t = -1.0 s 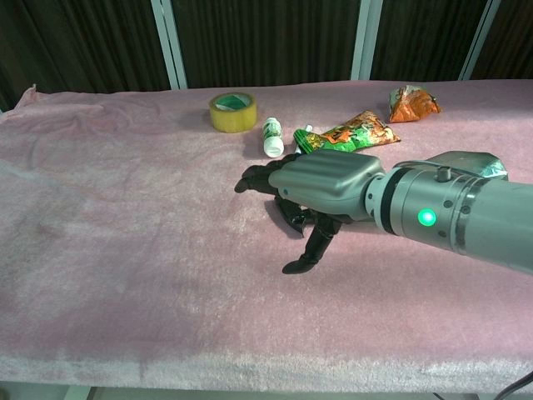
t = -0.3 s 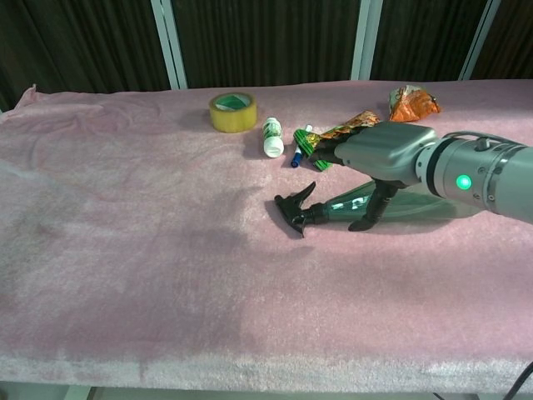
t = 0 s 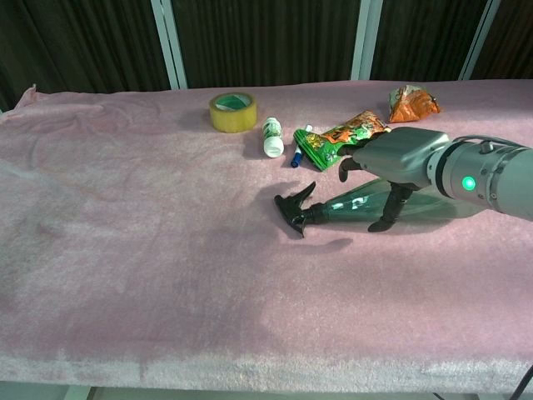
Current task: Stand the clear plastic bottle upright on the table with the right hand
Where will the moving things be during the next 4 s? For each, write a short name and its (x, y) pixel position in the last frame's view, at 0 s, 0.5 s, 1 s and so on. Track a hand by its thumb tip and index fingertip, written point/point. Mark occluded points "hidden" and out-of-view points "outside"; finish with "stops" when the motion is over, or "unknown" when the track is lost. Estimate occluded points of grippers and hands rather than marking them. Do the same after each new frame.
clear green spray bottle: (405, 198) (406, 198) (386, 164) (368, 117) (383, 126) (374, 136) (371, 135) (366, 135) (366, 135)
right robot hand: (370, 229)/(343, 180) (347, 223)/(353, 196) (328, 162)/(337, 133) (361, 67)/(381, 42) (382, 69)/(399, 45) (375, 91)/(396, 57) (374, 101)/(393, 49) (378, 107)/(390, 36) (386, 115)/(393, 37)

